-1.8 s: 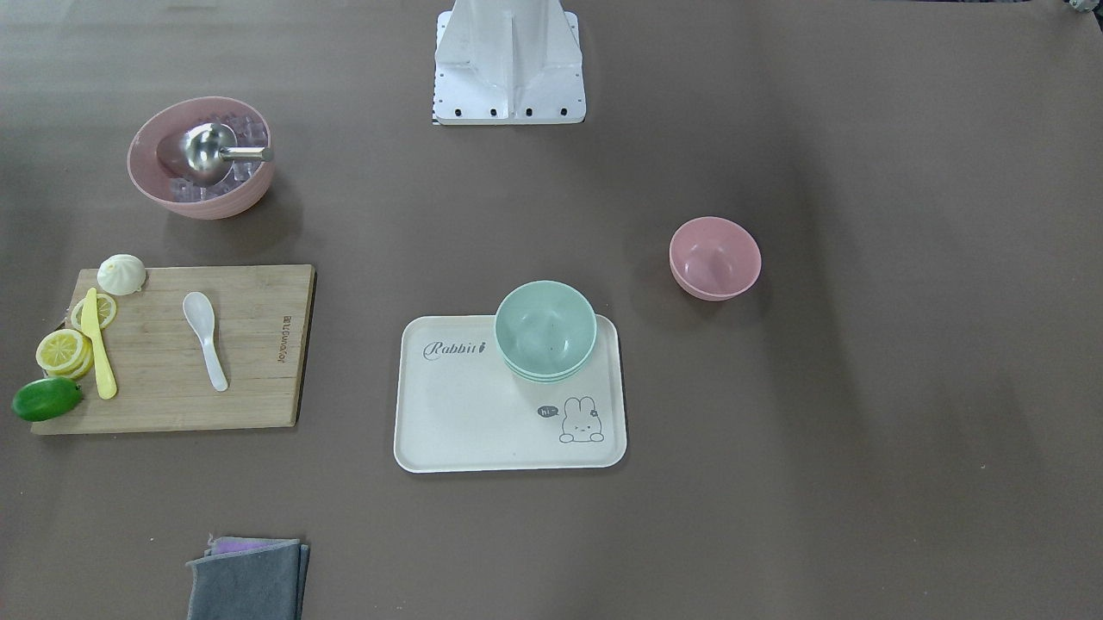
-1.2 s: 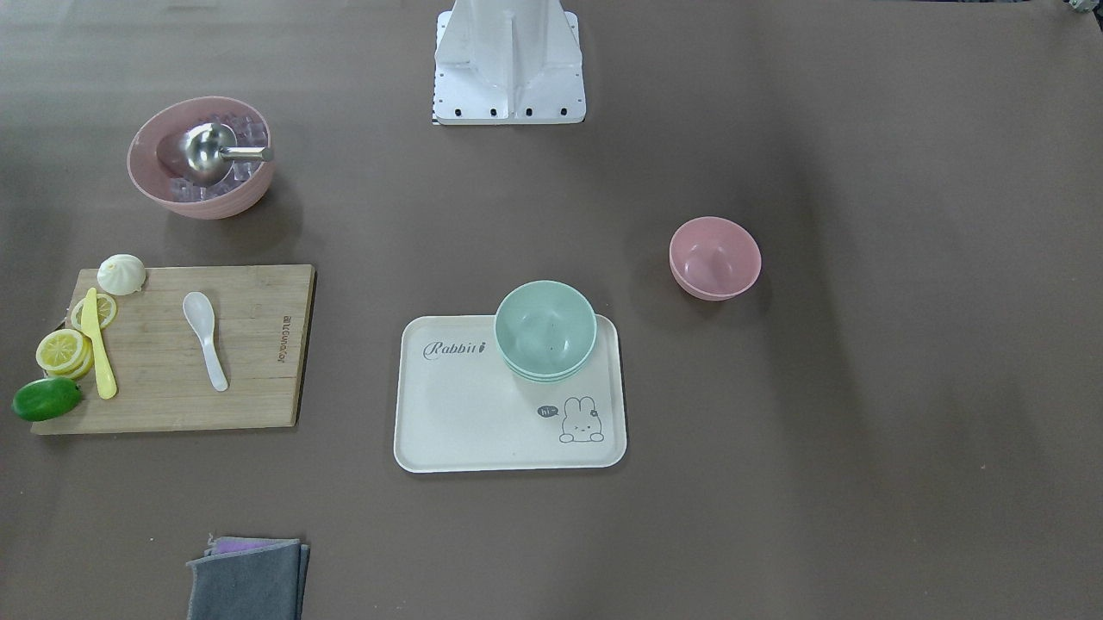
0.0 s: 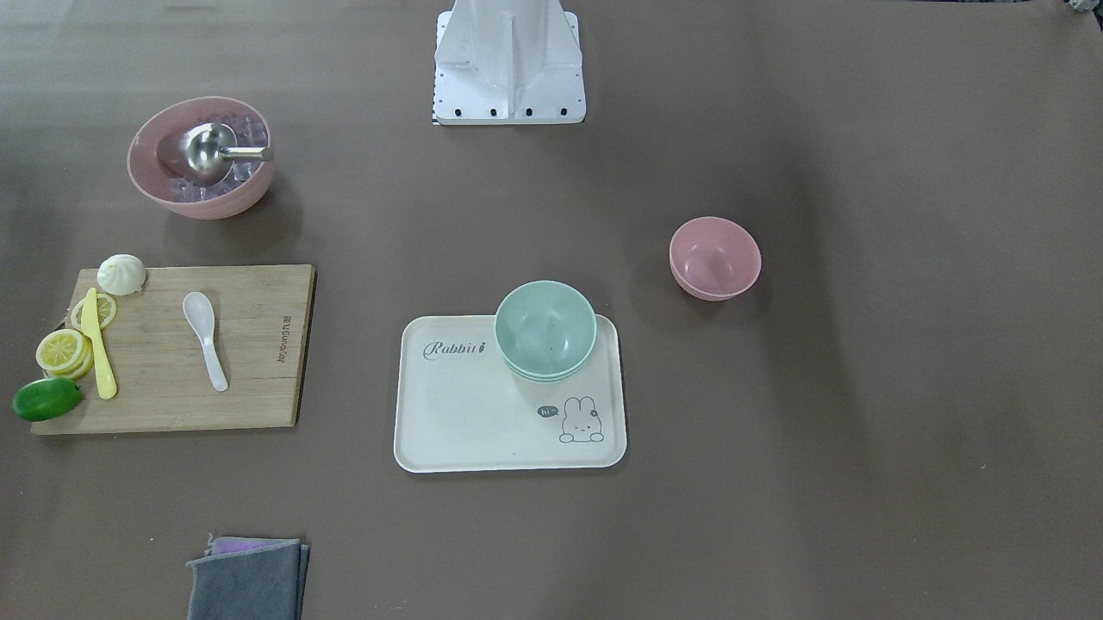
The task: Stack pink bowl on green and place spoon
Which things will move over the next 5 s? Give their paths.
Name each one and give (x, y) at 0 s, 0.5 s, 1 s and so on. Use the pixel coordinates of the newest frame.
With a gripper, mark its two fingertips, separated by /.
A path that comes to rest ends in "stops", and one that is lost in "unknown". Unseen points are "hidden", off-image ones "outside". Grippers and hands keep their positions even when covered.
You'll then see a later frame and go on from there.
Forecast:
small pink bowl: (715, 258) (715, 258) (715, 258) (715, 258) (715, 258) (715, 258) (715, 258) (717, 257) (720, 256) (729, 255) (777, 258)
robot's left gripper: outside outside outside outside outside (940, 250)/(882, 254) (804, 227)/(755, 228) (776, 236)/(731, 237) (760, 246)/(731, 248) (766, 252)/(763, 253) (850, 243)/(849, 243)

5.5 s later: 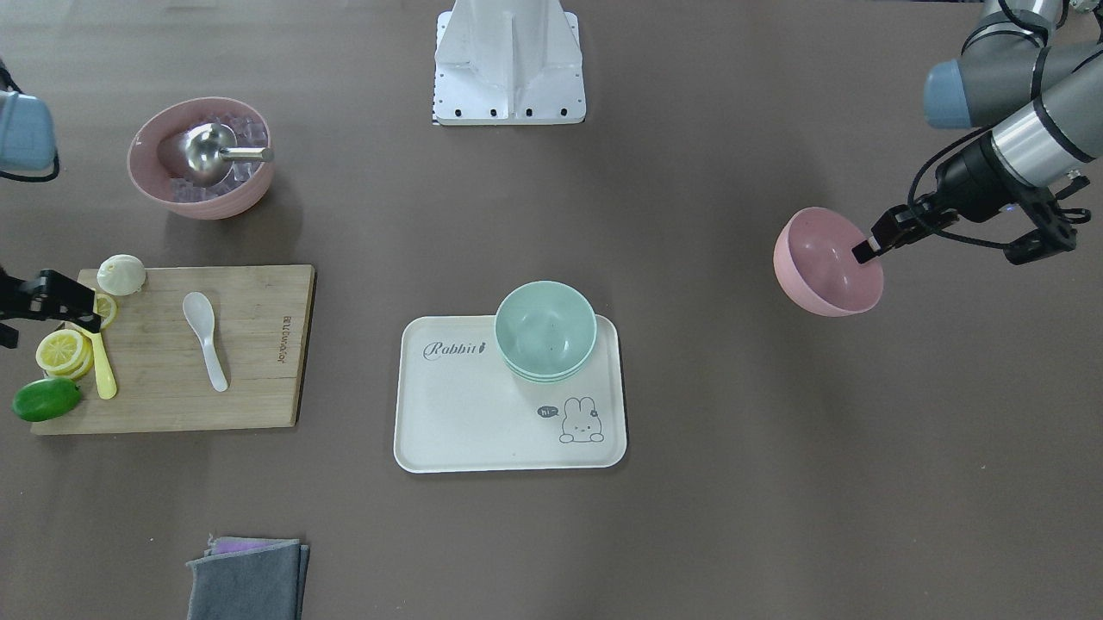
small pink bowl: (829, 262) (826, 279) (825, 282) (823, 283) (821, 283) (817, 284) (710, 301) (609, 317) (565, 315) (541, 315) (543, 319)
white spoon: (205, 336) (205, 336) (205, 336) (206, 336) (208, 335) (210, 334) (196, 347) (183, 358) (186, 362) (190, 364) (195, 364)
robot's left gripper: (857, 257)/(856, 257) (856, 274)/(855, 274) (854, 277)/(852, 277) (852, 277)/(851, 277) (850, 279)/(848, 279) (849, 279)/(847, 279) (818, 292)/(817, 292) (647, 305)/(645, 306) (578, 301)/(576, 301) (578, 298)/(576, 299) (589, 300)/(587, 301)
robot's right gripper: (105, 329)/(31, 343) (218, 353)/(149, 374) (249, 357)/(185, 379) (248, 353)/(186, 374) (237, 356)/(197, 369) (232, 358)/(221, 362) (214, 367)/(202, 371) (201, 383)/(188, 386) (204, 388)/(191, 390) stops

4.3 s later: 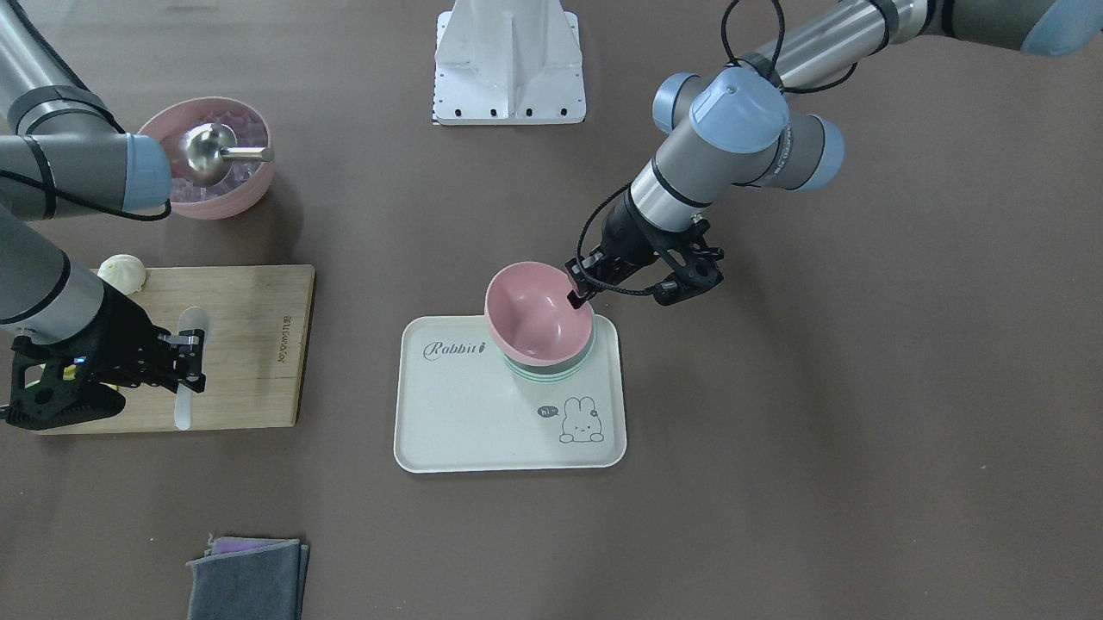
white spoon: (188, 363) (193, 364) (197, 365) (260, 357) (366, 344) (455, 336) (528, 330) (533, 337) (538, 344) stops
robot's left gripper: (577, 300)/(576, 301) (583, 299)/(581, 299) (601, 300)/(586, 304) (671, 294)/(625, 309) (904, 330)/(860, 340) (938, 336)/(894, 345) (938, 341)/(894, 351) (937, 342)/(892, 351) (1001, 345)/(956, 353) outside outside
robot's right gripper: (205, 389)/(192, 391) (209, 390)/(197, 392) (214, 391)/(201, 393) (262, 389)/(249, 391) (405, 376)/(392, 377) (521, 365)/(509, 365) (543, 353)/(521, 354) (548, 346)/(482, 350) (374, 384)/(300, 384) (117, 349)/(26, 358) outside

